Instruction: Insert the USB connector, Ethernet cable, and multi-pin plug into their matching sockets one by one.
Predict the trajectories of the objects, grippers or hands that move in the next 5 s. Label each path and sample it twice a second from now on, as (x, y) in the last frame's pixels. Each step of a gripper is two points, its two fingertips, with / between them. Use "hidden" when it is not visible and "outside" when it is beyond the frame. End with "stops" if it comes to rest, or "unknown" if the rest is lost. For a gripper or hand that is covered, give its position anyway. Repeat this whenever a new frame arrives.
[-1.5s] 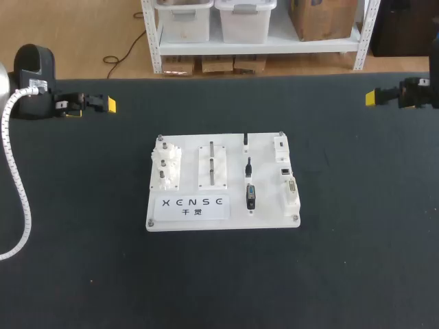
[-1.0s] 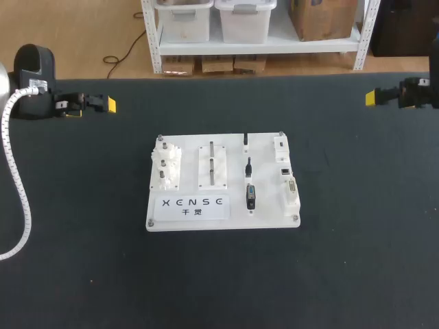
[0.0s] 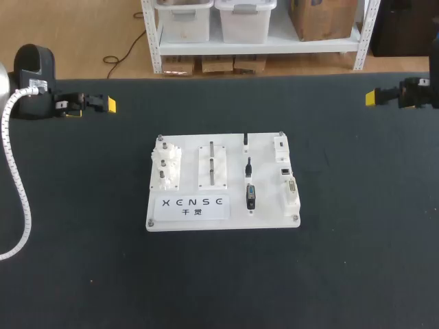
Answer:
robot's right gripper: (369, 102)/(399, 104) (369, 102)/(399, 104) (356, 96)/(388, 92) (315, 91)/(349, 81) (282, 99)/(318, 90) (249, 107)/(286, 99) (235, 119)/(273, 111) (233, 127)/(272, 122) (230, 131)/(269, 128) stops

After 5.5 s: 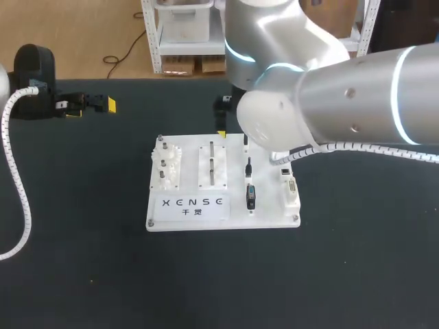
black USB connector: (246, 139) (246, 139) (246, 139) (245, 139) (244, 138) (241, 133) (249, 132) (264, 133) (278, 135) (283, 138) (284, 138)
robot's right gripper: (228, 136)/(266, 137) (228, 137)/(266, 139) (238, 139)/(253, 140) (245, 139)/(248, 140) (244, 137)/(247, 137) (241, 132)/(245, 133) (242, 132)/(246, 132) (257, 132)/(261, 133) (277, 134)/(281, 134) (283, 138)/(287, 138) (284, 137)/(288, 138)

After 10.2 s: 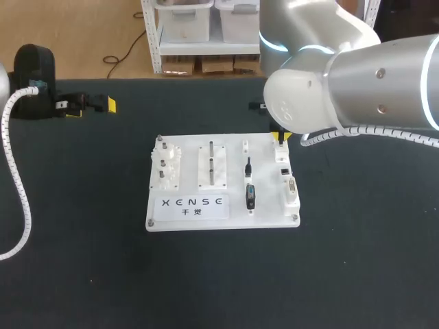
robot's right gripper: (280, 138)/(284, 138) (281, 139)/(285, 139) (267, 132)/(293, 134) (249, 134)/(289, 137) (232, 140)/(272, 143) (227, 157)/(268, 157) (226, 164)/(268, 163) (230, 174)/(271, 172) (241, 172)/(261, 171) (244, 169)/(257, 169) (246, 171)/(253, 171)

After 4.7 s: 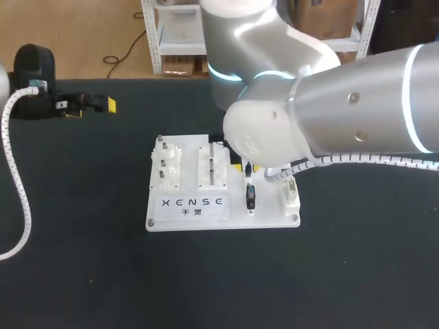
black Ethernet plug: (248, 168) (248, 166) (248, 164) (257, 163) (268, 162) (280, 161) (283, 161) stops
robot's right gripper: (245, 170)/(256, 169) (247, 171)/(253, 171) (247, 169)/(253, 168) (247, 163)/(253, 163) (257, 160)/(263, 160) (276, 162)/(282, 162) (286, 164)/(293, 164) stops

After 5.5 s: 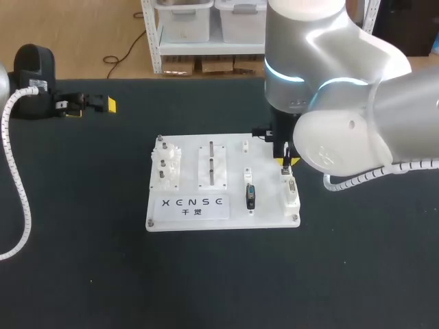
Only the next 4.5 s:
robot's right gripper: (285, 163)/(292, 163) (287, 166)/(293, 166) (288, 167)/(294, 167) (278, 163)/(298, 163) (259, 158)/(301, 159) (238, 167)/(281, 167) (224, 178)/(268, 176) (226, 190)/(269, 188) (226, 193)/(267, 192) (232, 195)/(257, 194)

